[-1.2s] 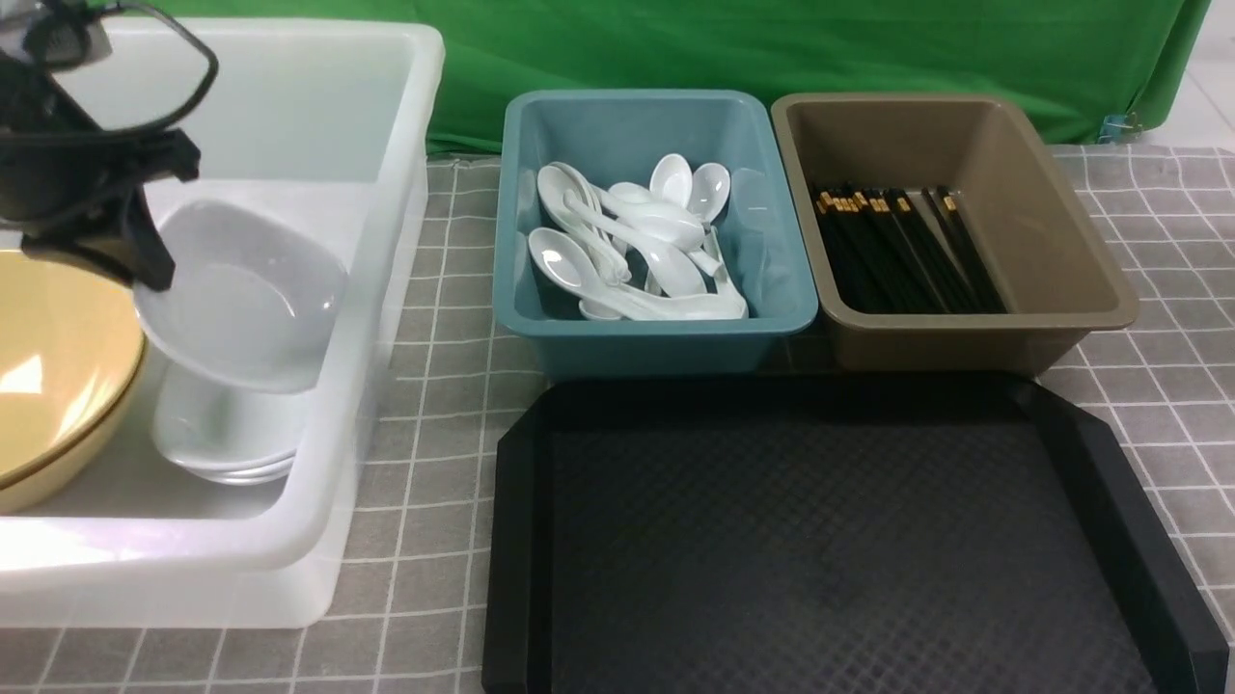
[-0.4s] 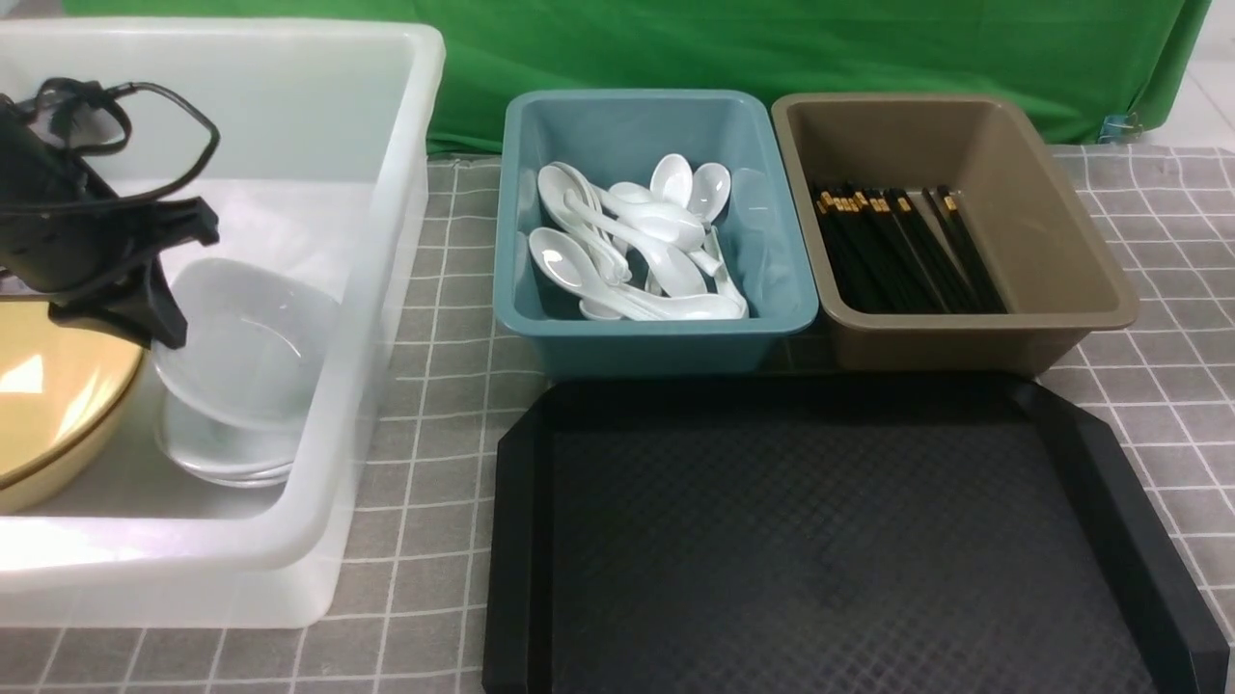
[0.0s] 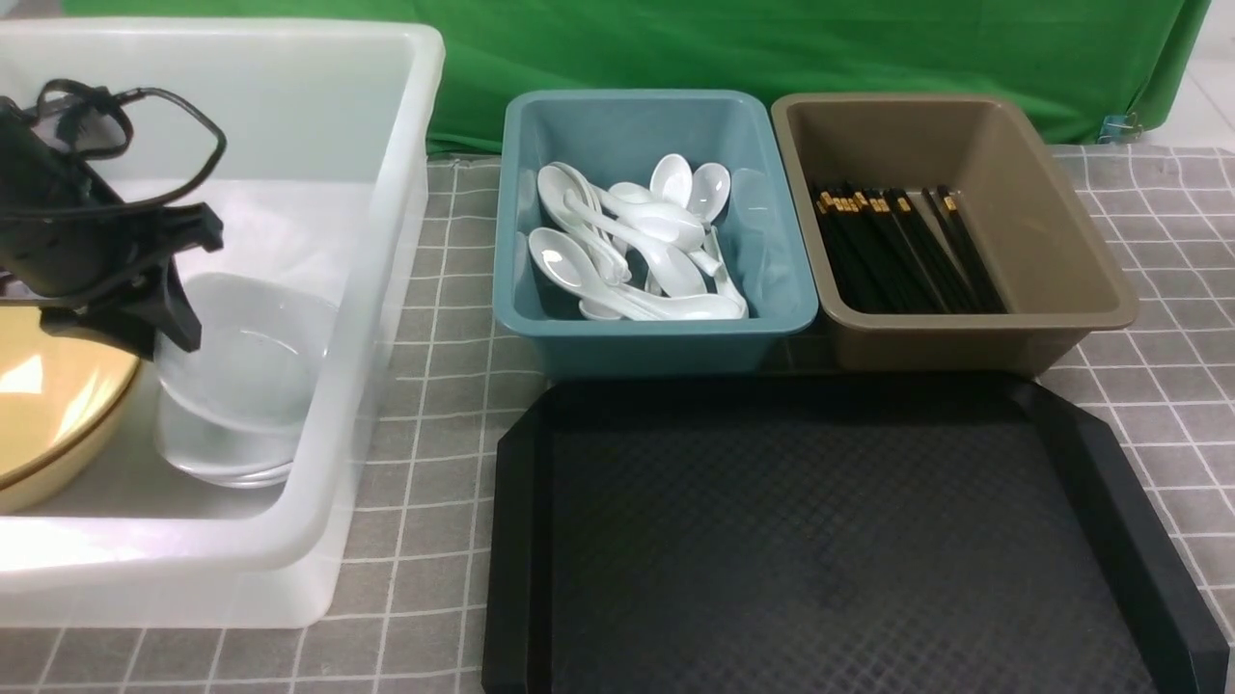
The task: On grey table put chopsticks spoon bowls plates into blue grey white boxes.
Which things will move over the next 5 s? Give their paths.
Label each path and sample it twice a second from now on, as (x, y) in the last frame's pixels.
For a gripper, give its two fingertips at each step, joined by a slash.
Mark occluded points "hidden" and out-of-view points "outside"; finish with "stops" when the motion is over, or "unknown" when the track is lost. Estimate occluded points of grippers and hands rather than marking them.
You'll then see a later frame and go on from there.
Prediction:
small white square dish: (251, 353) (247, 391) stops
robot's left gripper: (179, 308)/(210, 300) (110, 262)/(197, 244) (88, 151)/(100, 149) (70, 229)/(71, 229) (60, 229)/(61, 229) (57, 223)/(58, 223) (72, 273)/(74, 273) (50, 292)/(52, 293) outside outside outside

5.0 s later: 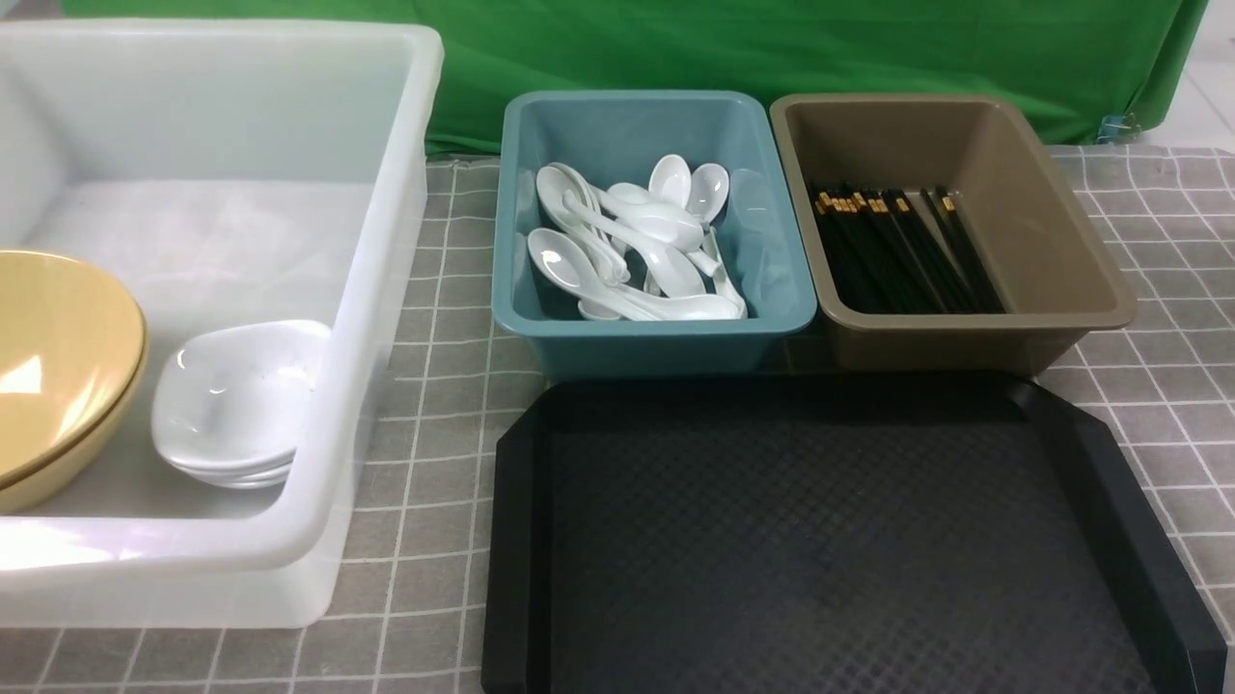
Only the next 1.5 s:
robot's left gripper: outside (83, 593)/(85, 593) stops

